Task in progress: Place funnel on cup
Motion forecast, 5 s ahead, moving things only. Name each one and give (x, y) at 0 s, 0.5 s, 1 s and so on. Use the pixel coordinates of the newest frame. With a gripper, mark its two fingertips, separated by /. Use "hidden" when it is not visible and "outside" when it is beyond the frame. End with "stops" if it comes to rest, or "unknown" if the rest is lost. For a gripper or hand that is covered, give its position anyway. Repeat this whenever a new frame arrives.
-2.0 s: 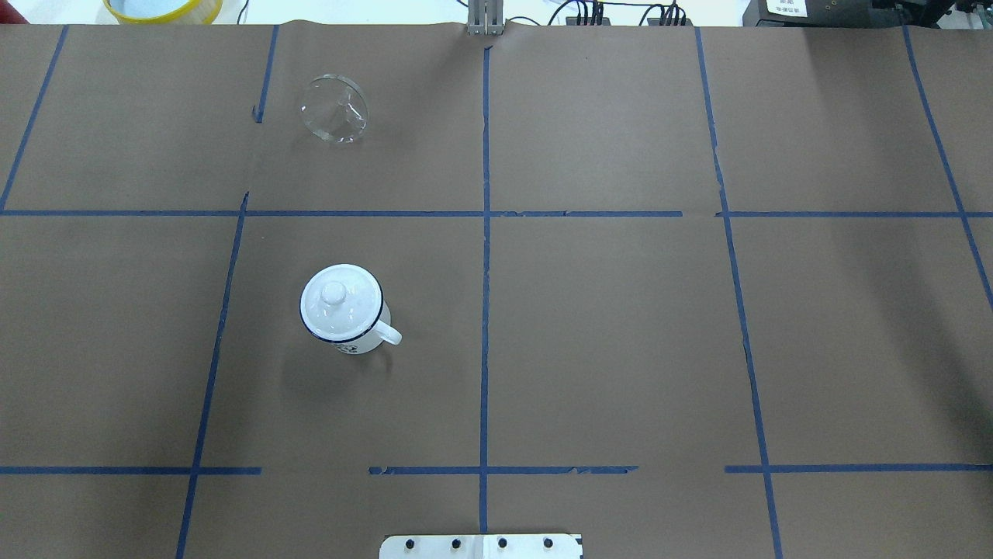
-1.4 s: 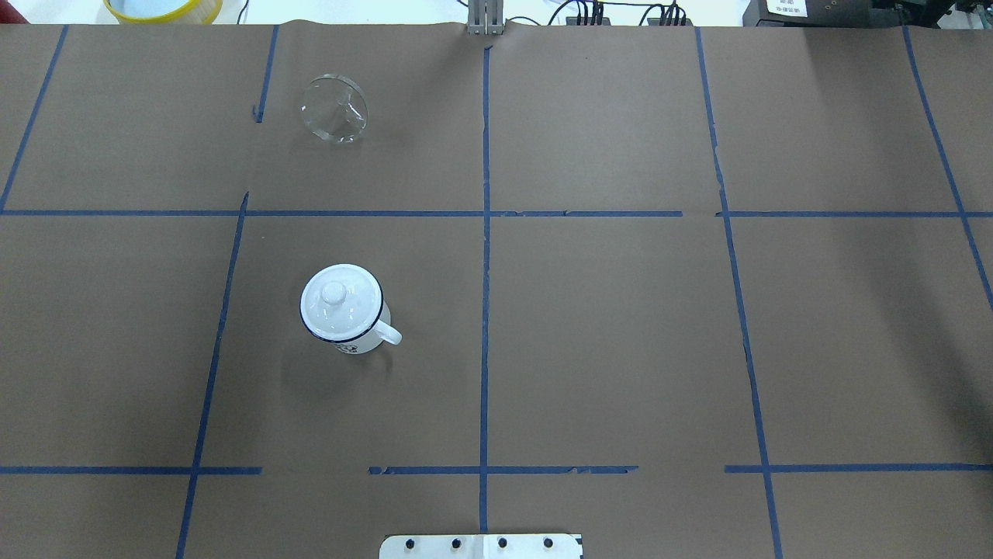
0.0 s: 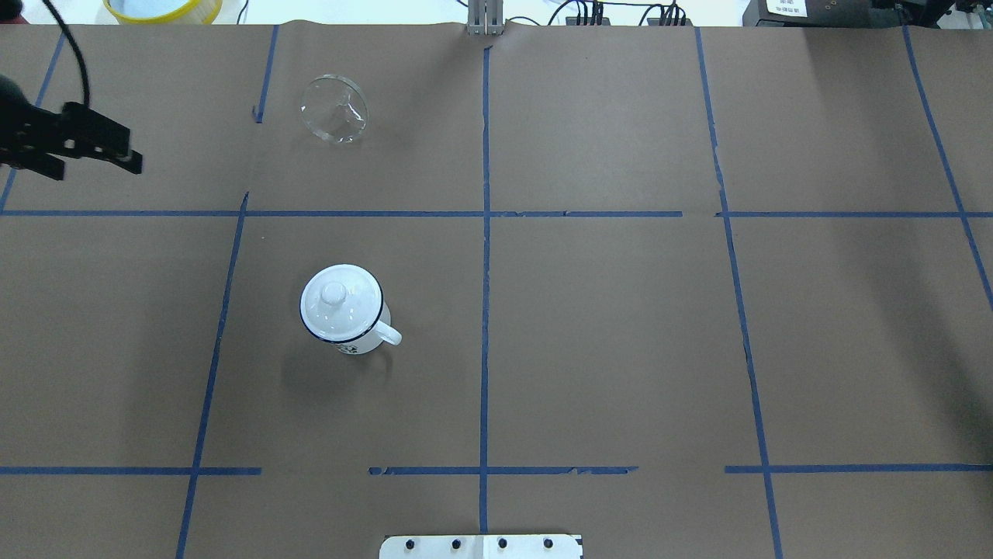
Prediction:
white round lid with knob: (340, 301) (340, 301) (340, 301) (340, 301) (325, 292) (308, 282) (226, 315) (233, 366) (251, 376) stops
robot's left gripper: (62, 172)/(136, 168) (237, 245)/(306, 227) (295, 291)/(360, 274) (306, 302)/(363, 287) (327, 299)/(351, 293) (295, 281)/(322, 276) (199, 315)/(226, 311) (208, 364)/(232, 361) (231, 375)/(254, 371) (233, 375)/(259, 371) (213, 365)/(272, 354)

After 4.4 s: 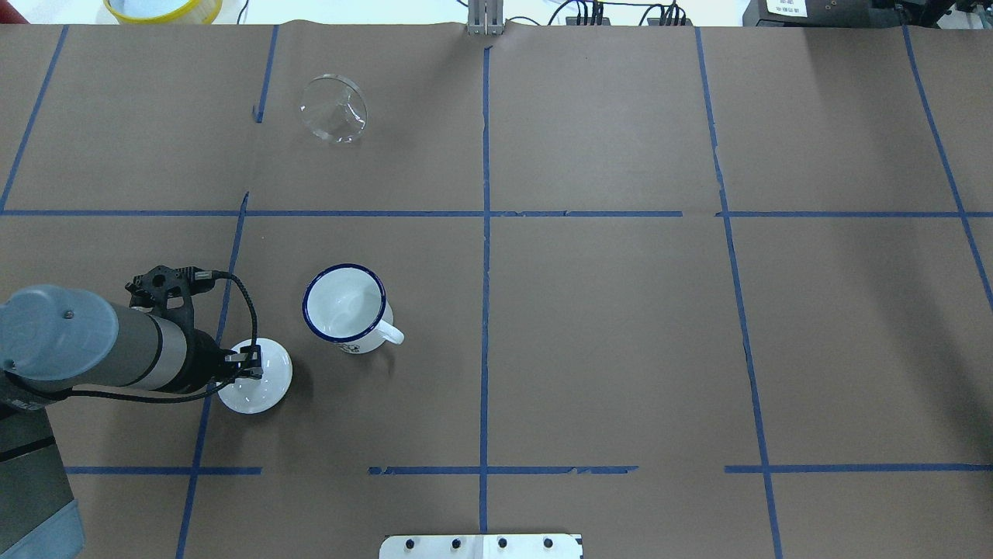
clear glass funnel: (334, 110) (334, 110) (334, 110) (334, 110) (334, 110) (334, 110) (334, 110) (334, 110) (331, 96) (338, 89) (344, 100)
robot's left gripper: (234, 375)/(257, 371) (218, 373)/(270, 365) (211, 285)/(268, 261) (266, 169)/(297, 118) (323, 116)/(333, 60) (326, 115)/(335, 62) (321, 98)/(327, 58) (323, 88)/(327, 57) (332, 66)/(333, 62) (354, 36)/(354, 34) (362, 73)/(364, 71)

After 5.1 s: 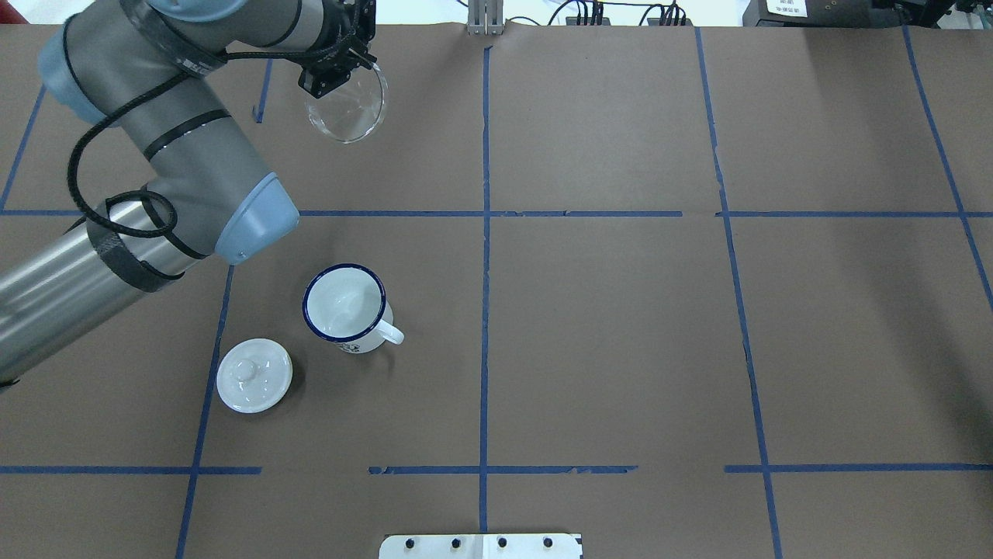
clear glass funnel: (344, 101) (293, 191) (321, 254) (336, 285) (340, 298) stops
robot's left gripper: (358, 81)/(359, 79) (335, 170)/(337, 168) (363, 257)/(366, 256) (373, 275)/(376, 274) (375, 286)/(378, 285) (370, 290)/(384, 284) (321, 276)/(382, 256) (172, 189)/(242, 187) outside/(22, 169) outside outside

